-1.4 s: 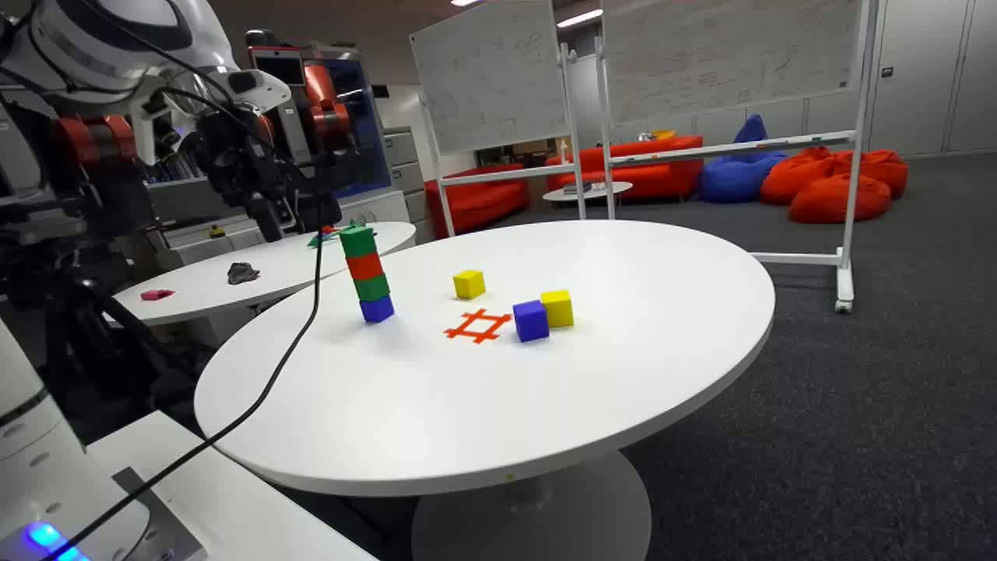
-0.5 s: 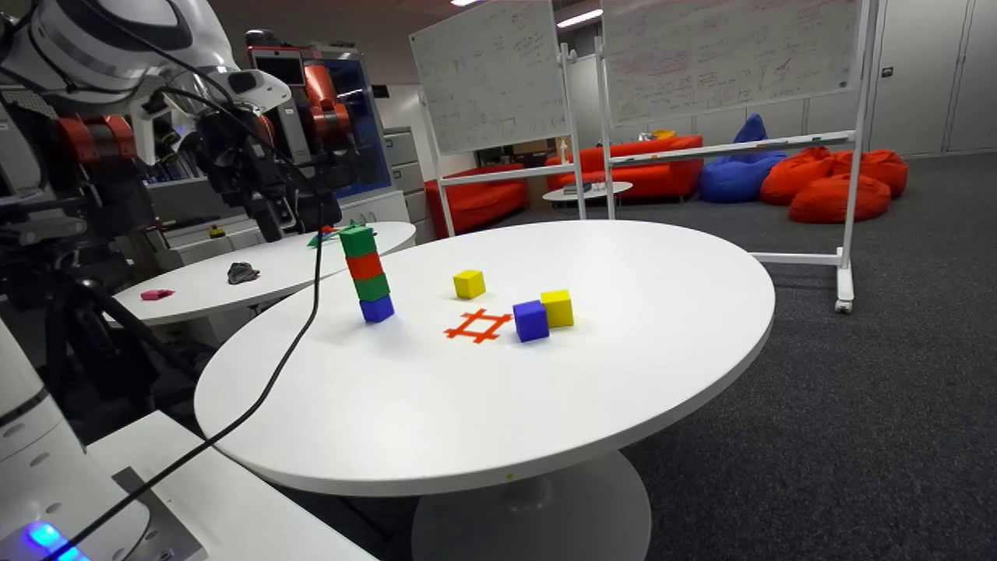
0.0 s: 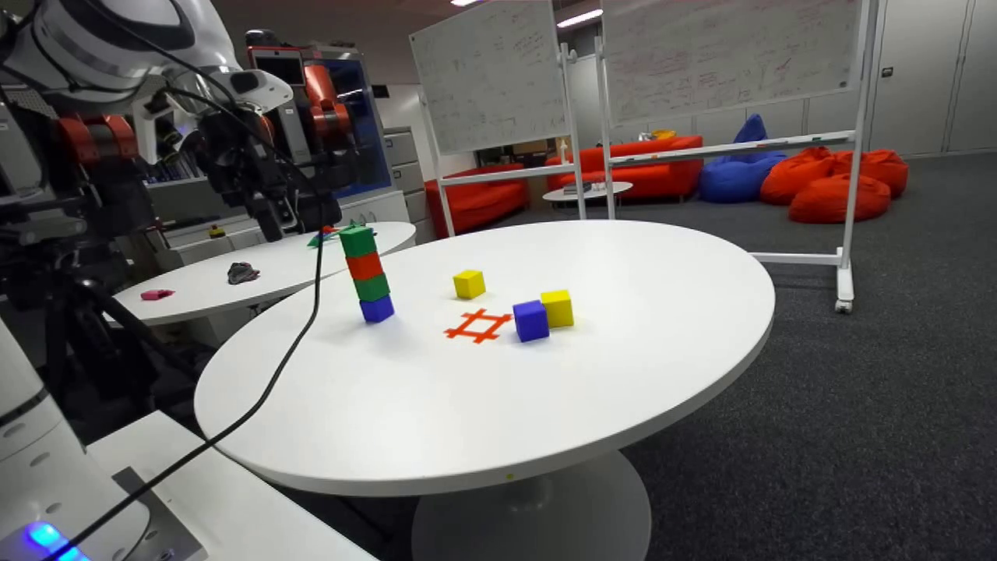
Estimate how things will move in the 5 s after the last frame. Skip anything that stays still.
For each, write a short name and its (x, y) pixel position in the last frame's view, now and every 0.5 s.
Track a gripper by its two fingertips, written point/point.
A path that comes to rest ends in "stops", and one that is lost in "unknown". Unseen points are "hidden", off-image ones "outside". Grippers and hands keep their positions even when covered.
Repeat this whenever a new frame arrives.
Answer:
gripper: (293, 226)/(280, 239) (299, 210)/(281, 222) (294, 185)/(269, 197) (294, 186)/(269, 198) (306, 193)/(280, 203) (329, 179)/(302, 188) (339, 159)/(312, 169) (358, 178)/(332, 186) (369, 190)/(344, 197) (369, 192)/(344, 199) (379, 227)/(354, 232)

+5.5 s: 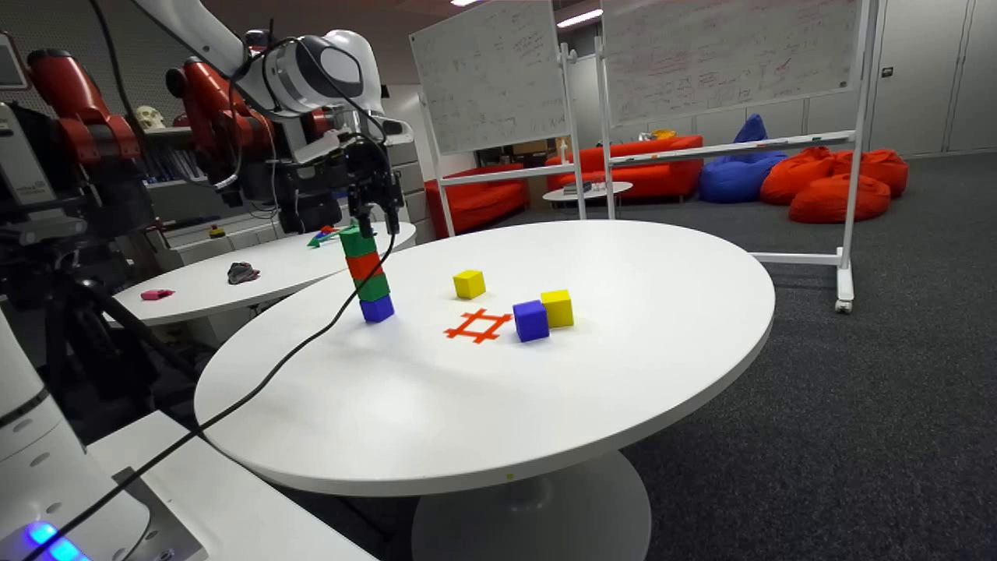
gripper: (396, 234)/(370, 238) (398, 232)/(373, 236) (406, 228)/(380, 232) (406, 228)/(380, 232) (403, 228)/(377, 232) (402, 228)/(376, 233) (402, 228)/(376, 233) (402, 228)/(376, 233) (405, 221)/(379, 226) (407, 213)/(380, 218) (399, 212)/(371, 219)

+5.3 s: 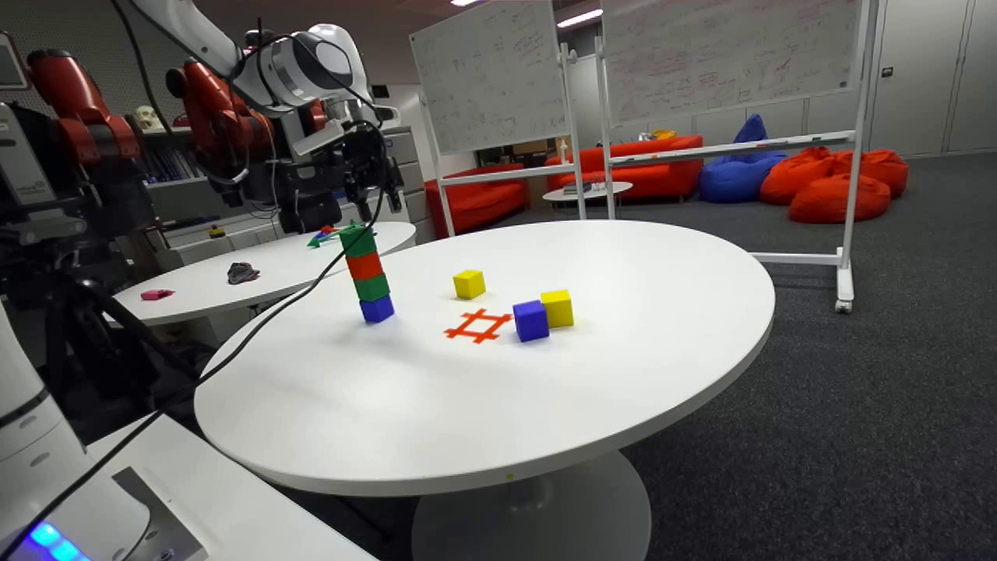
gripper: (399, 213)/(371, 220) (390, 218)/(361, 226) (391, 218)/(363, 226) (391, 217)/(363, 226) (383, 206)/(354, 215) (377, 201)/(348, 211) (373, 203)/(344, 213) (370, 210)/(340, 219) (370, 211)/(340, 220) (370, 213)/(341, 222) (374, 222)/(344, 231)

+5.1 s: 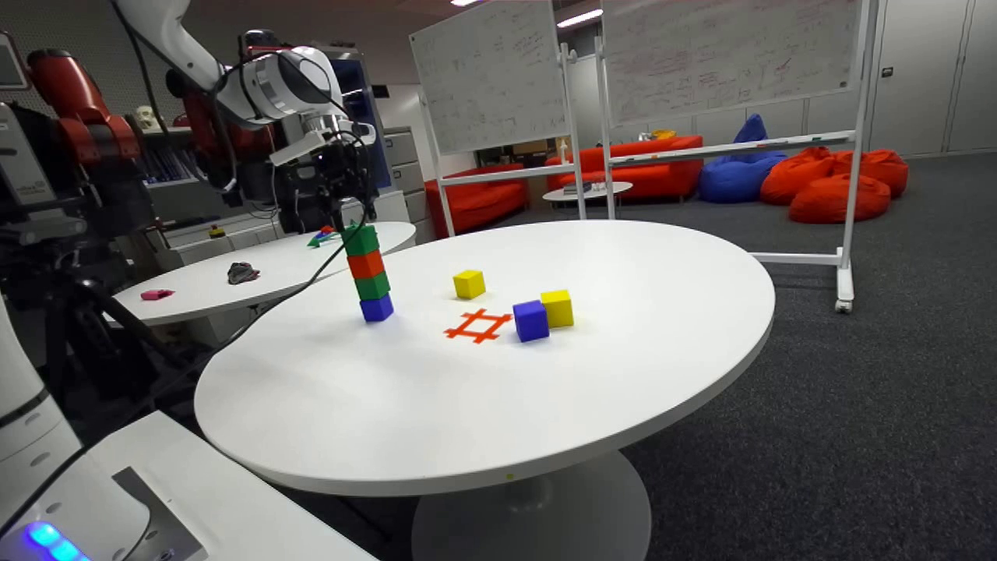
green cube: (360, 240) (360, 240) (360, 240) (369, 244) (408, 299) (430, 324) stops
gripper: (374, 222)/(344, 231) (373, 222)/(344, 231) (374, 224)/(344, 233) (388, 222)/(359, 231) (402, 219)/(374, 228) stops

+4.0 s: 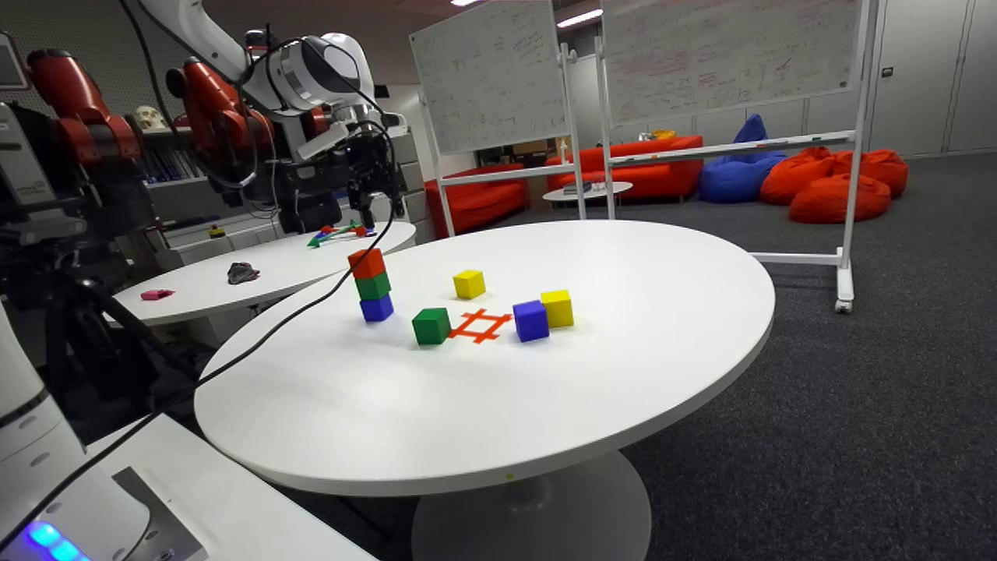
gripper: (402, 219)/(373, 228) (402, 220)/(374, 229) (402, 221)/(374, 230) (401, 222)/(373, 230) (394, 233)/(366, 242) (391, 241)/(362, 250) (387, 241)/(358, 249) (380, 240)/(350, 249) (371, 241)/(341, 250) stops

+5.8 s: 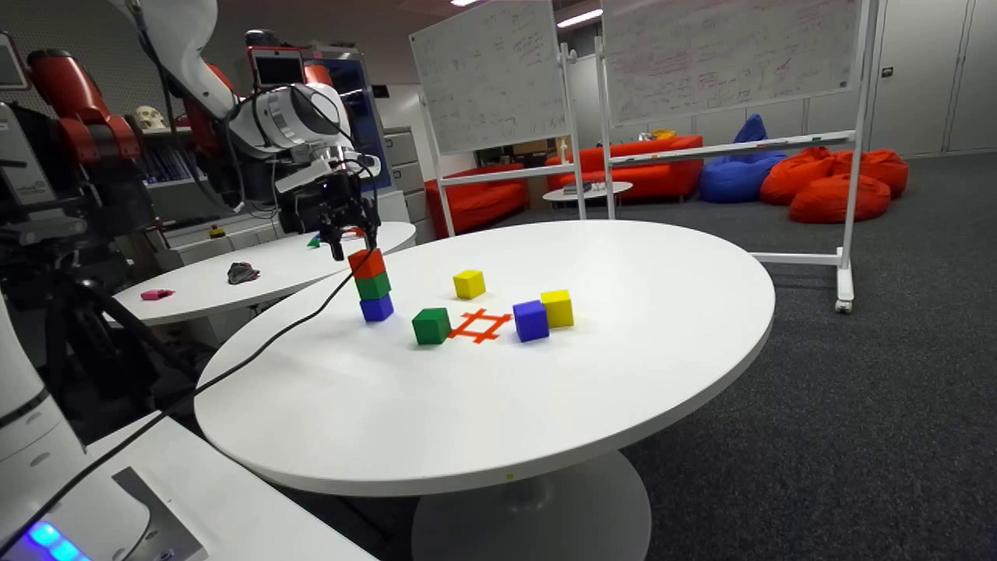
red cube: (366, 263) (366, 263) (366, 263) (366, 263) (366, 263) (366, 263) (366, 263) (381, 267) (459, 287) (524, 304) (526, 304)
green cube: (372, 287) (372, 287) (372, 287) (372, 287) (372, 287) (372, 287) (372, 287) (379, 288) (389, 300) (393, 312) (393, 312)
gripper: (373, 250)/(343, 259) (373, 250)/(343, 259) (374, 251)/(344, 260) (374, 251)/(344, 260) (378, 249)/(348, 258) (378, 249)/(348, 258) (381, 249)/(351, 258) (392, 248)/(363, 256) (402, 248)/(373, 255) stops

